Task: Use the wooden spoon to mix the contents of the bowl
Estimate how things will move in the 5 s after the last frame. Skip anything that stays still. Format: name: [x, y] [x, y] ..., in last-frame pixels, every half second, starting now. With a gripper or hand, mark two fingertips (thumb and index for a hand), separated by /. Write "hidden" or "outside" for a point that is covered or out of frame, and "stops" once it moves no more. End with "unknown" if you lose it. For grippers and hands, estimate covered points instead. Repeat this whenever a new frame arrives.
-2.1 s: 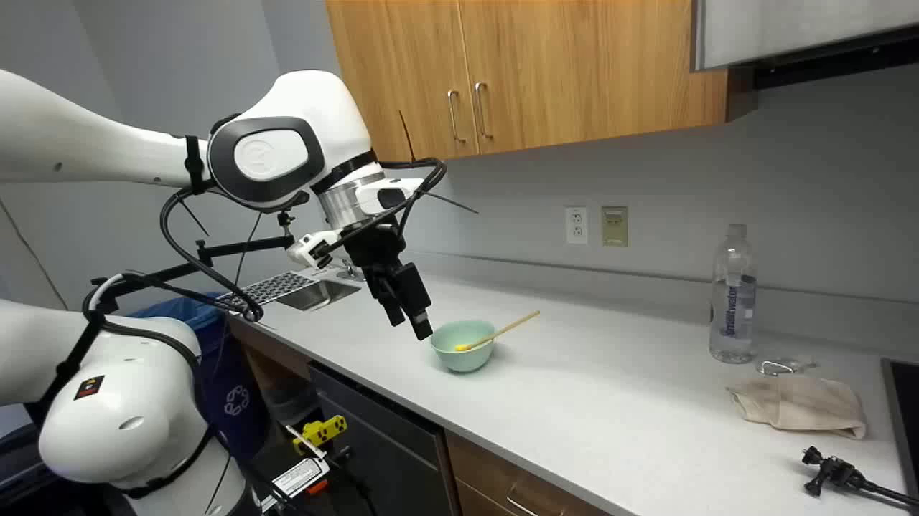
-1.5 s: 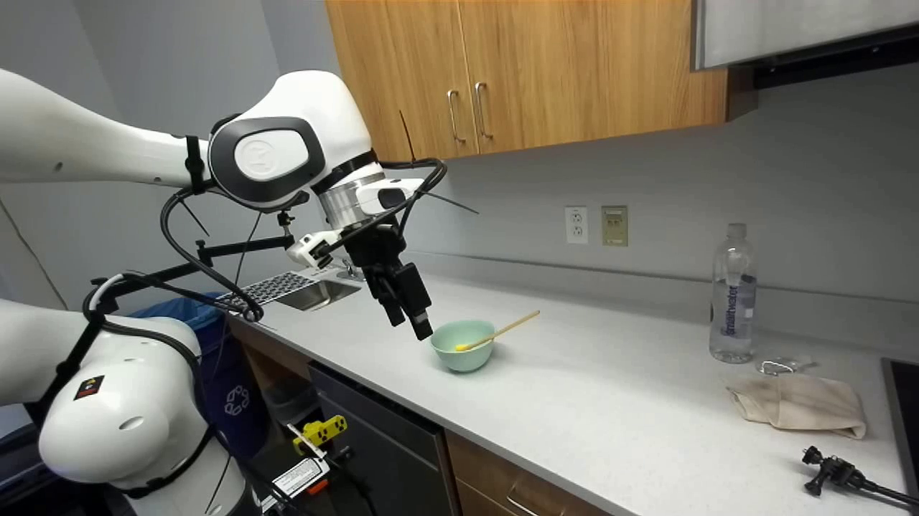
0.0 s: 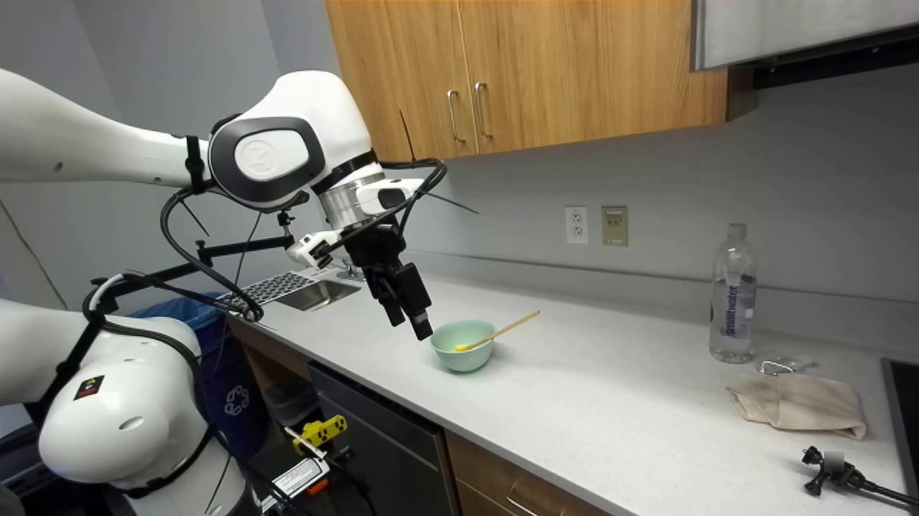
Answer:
gripper: [425, 336]/[401, 324] [425, 336]/[401, 324] [425, 336]/[401, 325] [425, 336]/[401, 324] [452, 291]/[428, 286] [463, 285]/[439, 282] [466, 298]/[450, 288] [475, 303]/[467, 287] [483, 314]/[482, 295] [505, 310]/[511, 287] [514, 315]/[519, 292]

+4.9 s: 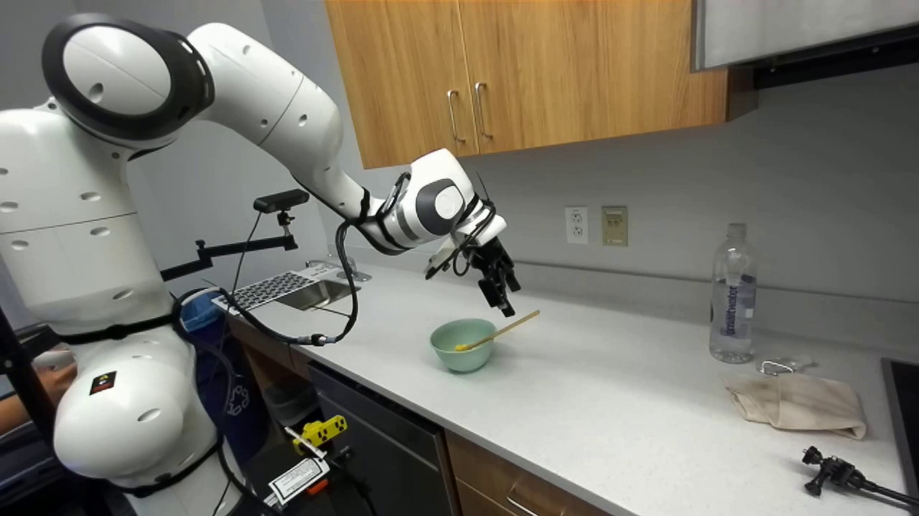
wooden spoon: [497, 333] [497, 333] [497, 333] [497, 333] [497, 333] [497, 333] [498, 331] [503, 317] [508, 290] [489, 297] [481, 308]
human hand: [69, 364]/[80, 373] [72, 369]/[83, 378] [72, 383]/[83, 391] [72, 388]/[83, 397] [75, 393]/[86, 401] [72, 389]/[83, 397] [70, 370]/[81, 379] [56, 340]/[69, 349] [34, 331]/[50, 337] [35, 352]/[50, 359] [51, 360]/[64, 370]
gripper: [511, 314]/[516, 291] [523, 318]/[527, 296] [524, 318]/[528, 296] [524, 321]/[528, 299] [529, 325]/[534, 303] [530, 330]/[534, 315] [530, 323]/[531, 319] [539, 305]/[539, 301] [540, 254]/[539, 251] [517, 266]/[516, 263] [510, 277]/[509, 274]

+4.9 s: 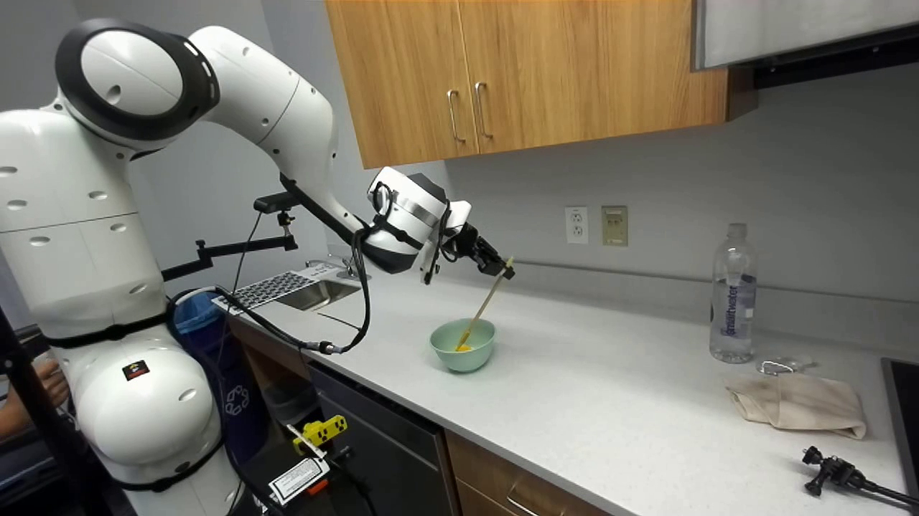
wooden spoon: [481, 307] [486, 311] [493, 306] [492, 305] [482, 312] [496, 306] [496, 298] [478, 313] [492, 301] [501, 293] [484, 306]
human hand: [50, 360]/[63, 370] [52, 357]/[65, 367] [50, 350]/[64, 360] [49, 349]/[63, 358] [55, 351]/[67, 361] [53, 347]/[66, 357] [37, 330]/[54, 340] [53, 351]/[66, 363] [52, 350]/[65, 361] [43, 339]/[57, 352] [51, 352]/[64, 363]
gripper: [511, 275]/[509, 271] [508, 287]/[506, 284] [514, 271]/[512, 268] [510, 269]/[507, 266] [508, 286]/[505, 283] [519, 274]/[516, 271] [520, 258]/[517, 255] [503, 288]/[500, 285] [515, 275]/[512, 272] [525, 255]/[522, 252] [508, 278]/[505, 275]

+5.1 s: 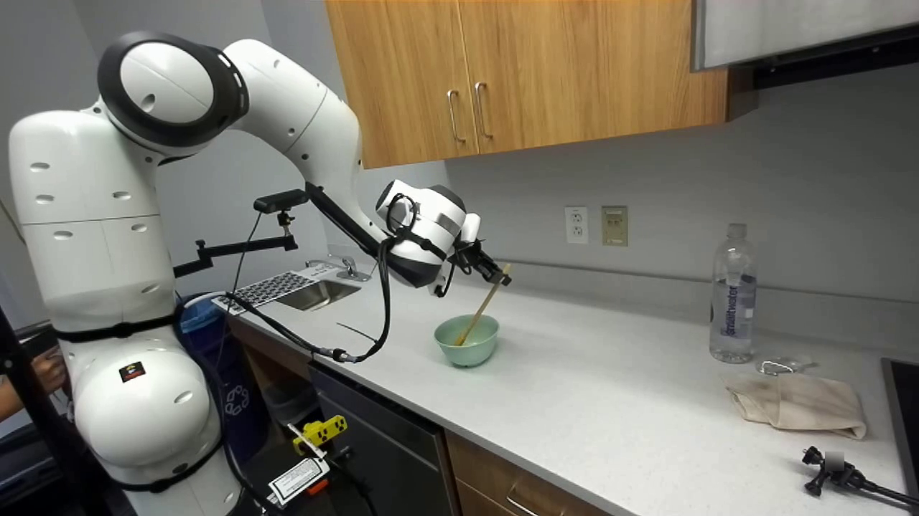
wooden spoon: [481, 308] [496, 304] [501, 300] [485, 308] [489, 308] [498, 299] [505, 292] [499, 302] [493, 309] [484, 312] [493, 306]
human hand: [53, 355]/[66, 365] [53, 357]/[66, 367] [47, 348]/[62, 359] [42, 339]/[56, 354] [56, 355]/[69, 365] [48, 360]/[61, 371] [40, 364]/[54, 376] [39, 365]/[53, 377] [46, 364]/[59, 374] [57, 354]/[70, 364] [53, 357]/[66, 369]
gripper: [507, 282]/[504, 279] [518, 274]/[515, 272] [525, 259]/[522, 257] [509, 283]/[506, 280] [517, 275]/[514, 272] [529, 249]/[526, 246] [526, 256]/[523, 253] [520, 270]/[517, 266] [517, 283]/[514, 279] [511, 291]/[510, 286] [519, 277]/[517, 273]

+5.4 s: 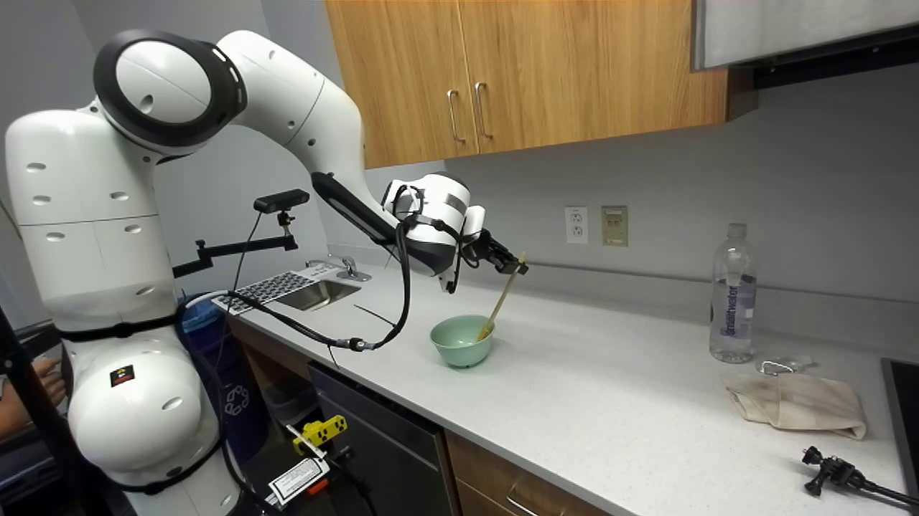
wooden spoon: [500, 301] [495, 311] [486, 319] [481, 318] [473, 315] [474, 313] [488, 305] [503, 298] [510, 297] [510, 303] [500, 318]
human hand: [49, 360]/[63, 373] [63, 365]/[74, 376] [66, 360]/[78, 371] [62, 347]/[73, 359] [54, 356]/[66, 367] [50, 365]/[63, 375] [54, 367]/[67, 377] [55, 367]/[68, 377] [50, 370]/[62, 380] [62, 362]/[74, 372] [68, 361]/[80, 371]
gripper: [524, 271]/[521, 267] [521, 289]/[519, 286] [513, 306]/[512, 302] [513, 301]/[512, 296] [506, 296]/[506, 292] [504, 295]/[503, 290] [516, 276]/[513, 273] [524, 262]/[521, 260] [528, 262]/[524, 259] [529, 270]/[526, 267] [529, 293]/[527, 289]

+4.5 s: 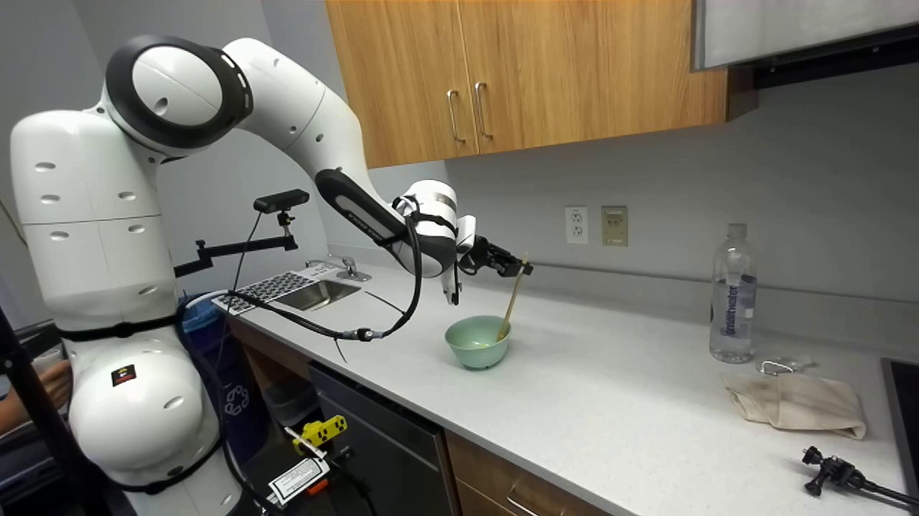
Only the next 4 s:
wooden spoon: [510, 304] [499, 319] [495, 318] [496, 306] [487, 309] [486, 326] stops
mint green bowl: [478, 341] [462, 344] [454, 344] stops
human hand: [63, 361]/[75, 371] [69, 361]/[80, 371] [66, 341]/[78, 353] [45, 351]/[57, 361] [41, 356]/[54, 366] [41, 355]/[54, 365] [26, 320]/[42, 334] outside outside
gripper: [529, 271]/[526, 268] [529, 295]/[527, 291] [529, 297]/[528, 293] [529, 280]/[529, 275] [521, 283]/[519, 279] [510, 294]/[507, 286] [507, 297]/[501, 277] [481, 289]/[474, 268] [465, 257]/[457, 235]

